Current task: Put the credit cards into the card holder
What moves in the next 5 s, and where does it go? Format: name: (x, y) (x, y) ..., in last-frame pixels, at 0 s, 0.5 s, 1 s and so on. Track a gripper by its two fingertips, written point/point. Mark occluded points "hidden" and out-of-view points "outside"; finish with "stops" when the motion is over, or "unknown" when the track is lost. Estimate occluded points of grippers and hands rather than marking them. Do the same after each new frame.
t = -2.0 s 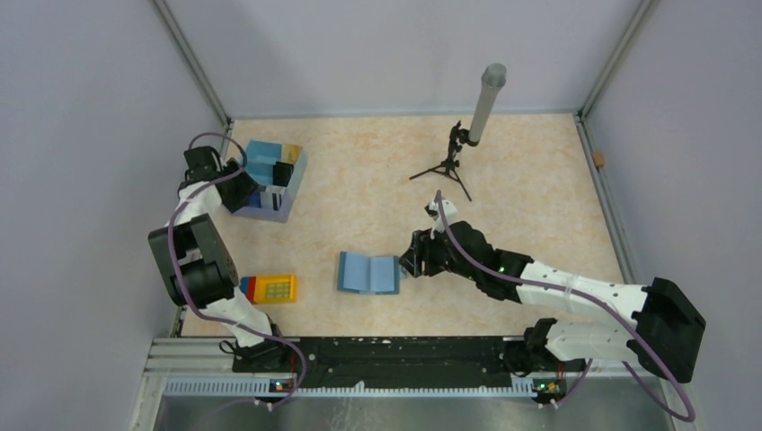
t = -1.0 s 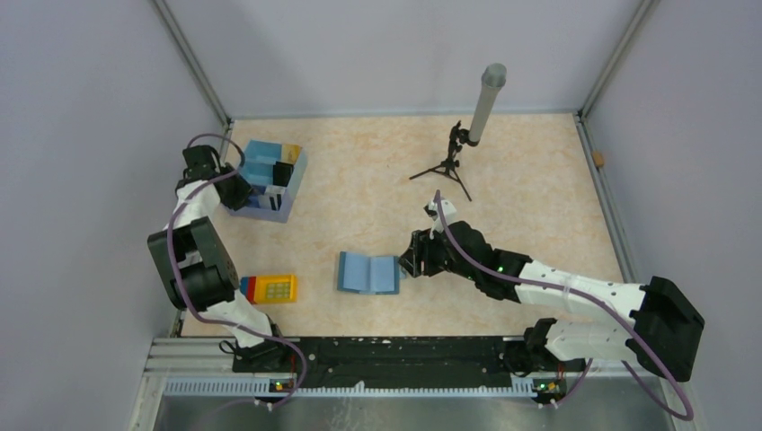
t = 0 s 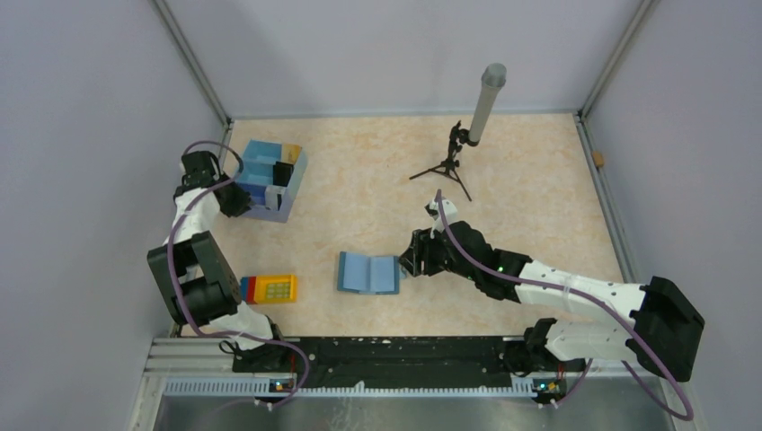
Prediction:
robot's left gripper: (250, 206)/(253, 204) (247, 212)/(253, 205) (245, 205)/(258, 188) (246, 210)/(259, 190) (246, 212)/(260, 191) (247, 209)/(258, 192) (249, 208)/(256, 197) (249, 206)/(254, 199) (252, 202)/(256, 196) (259, 199)/(262, 195) (266, 203)/(269, 199)
robot's right gripper: (399, 258)/(414, 253) (399, 258)/(414, 253) (399, 259)/(413, 254) (399, 261)/(413, 256) (398, 262)/(413, 257) (398, 262)/(413, 257) (395, 262)/(409, 257) (333, 231)/(343, 224) (293, 221)/(301, 213) (289, 218)/(296, 209) (302, 228)/(309, 220)

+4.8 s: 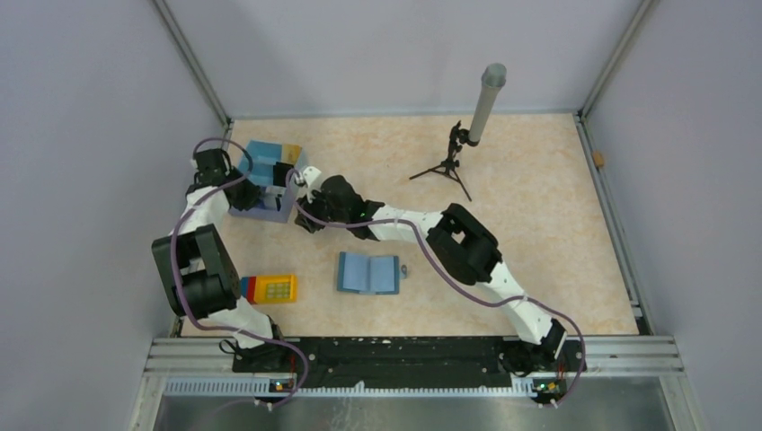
blue compartment organizer box: (269, 182) (269, 194) (286, 211) (298, 214) (304, 214) stops
grey card with black stripe: (273, 199) (283, 209) (307, 218) (328, 215) (333, 215) (336, 214) hidden (336, 214) hidden hidden hidden
robot's left gripper: (262, 200)/(265, 196) (274, 208)/(276, 205) (297, 217)/(299, 214) (332, 222)/(335, 219) (345, 214)/(351, 210) (344, 209)/(355, 204) (346, 216)/(355, 215) (346, 209)/(348, 208) (345, 212)/(353, 212) (347, 214)/(347, 214) (342, 209)/(342, 209)
robot's right gripper: (295, 222)/(302, 214) (308, 225)/(315, 217) (318, 221)/(326, 213) (347, 223)/(357, 216) (367, 224)/(378, 218) (373, 231)/(385, 226) (374, 231)/(385, 226) (375, 233)/(387, 228) stops

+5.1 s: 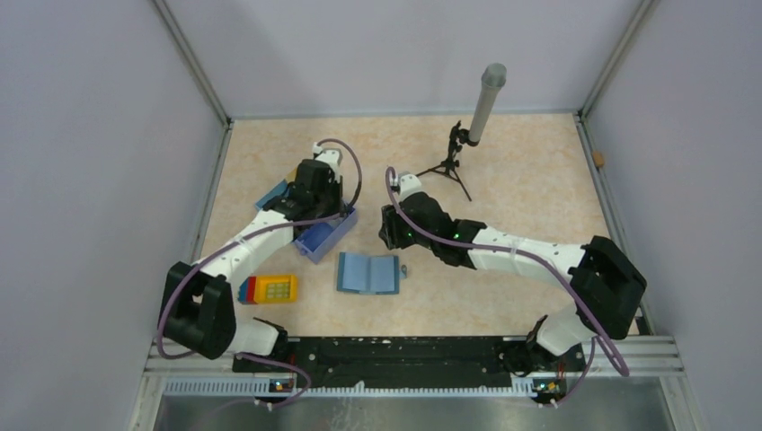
grey card with black stripe: hidden hidden hidden (337, 217) (352, 237) (357, 241) (367, 258) (378, 277) (380, 284) (376, 282) (374, 281)
robot's left gripper: (341, 206)/(341, 206) (324, 206)/(324, 206) (313, 197)/(313, 197) (331, 206)/(331, 206) (351, 226)/(351, 226) (355, 228)/(355, 228) (334, 236)/(355, 235) (326, 268)/(347, 261) (333, 275)/(350, 271) (338, 276)/(350, 273) (339, 276)/(345, 275)
robot's right gripper: (381, 233)/(393, 228) (385, 224)/(397, 220) (369, 216)/(378, 207) (358, 227)/(364, 213) (362, 240)/(367, 225) (363, 245)/(364, 242) (376, 249)/(377, 249) (380, 288)/(380, 288) stops

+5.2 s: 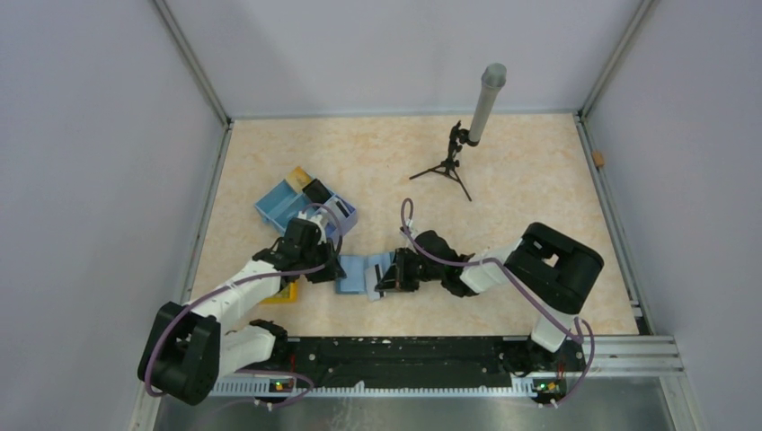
robot's right gripper: (376, 287)/(376, 287) (374, 285)/(374, 285) (371, 283)/(371, 283) (373, 277)/(373, 277) (375, 280)/(375, 280) (375, 283)/(375, 283) (372, 283)/(372, 283) (369, 280)/(369, 280) (368, 276)/(368, 276) (365, 276)/(367, 277) (368, 266)/(380, 265)

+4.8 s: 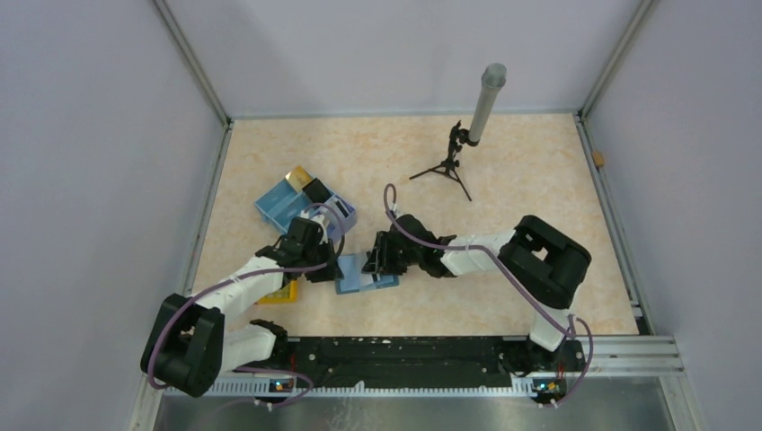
robot's left gripper: (337, 276)/(342, 276) (337, 277)/(343, 276) (338, 278)/(347, 276) (336, 278)/(351, 275) (315, 227)/(345, 226) (311, 202)/(334, 209) (320, 200)/(341, 207) (320, 204)/(336, 210) (323, 205)/(334, 209) (322, 204)/(333, 208) (322, 203)/(327, 205)
robot's right gripper: (364, 270)/(373, 271) (371, 267)/(380, 267) (362, 272)/(367, 272) (358, 272)/(365, 272) (378, 249)/(390, 247) (400, 249)/(412, 248) (408, 251)/(419, 251) stops

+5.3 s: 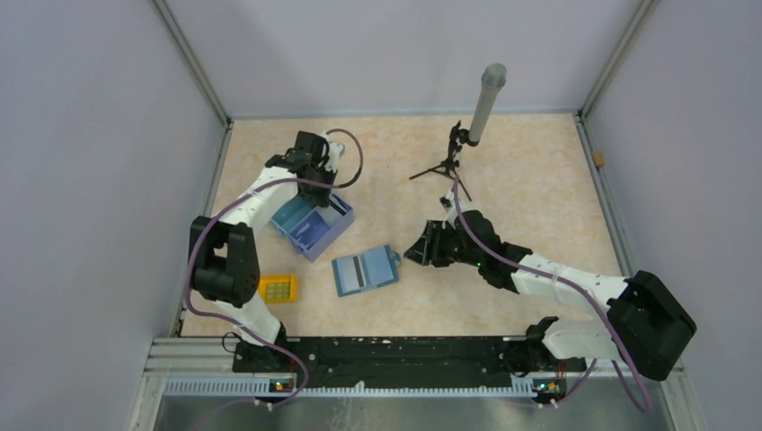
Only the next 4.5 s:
grey card with black stripe: (332, 211) (331, 212) (322, 203) (336, 215) (369, 253) (383, 271) (388, 266) (387, 245) (380, 246) (358, 266)
robot's left gripper: (322, 204)/(325, 205) (327, 209)/(327, 209) (315, 199)/(315, 199) (322, 200)/(322, 200) (365, 248)/(365, 248) (377, 261)/(377, 261) (376, 259)/(386, 263) (385, 252)/(389, 254) (385, 252)/(385, 252) (364, 270)/(364, 270)
robot's right gripper: (406, 253)/(416, 253) (406, 254)/(416, 254) (407, 257)/(417, 257) (401, 248)/(413, 245) (391, 255)/(402, 242) (387, 268)/(389, 263) (389, 260)/(389, 260) (393, 241)/(393, 240) (392, 247)/(400, 241) (393, 268)/(410, 264)

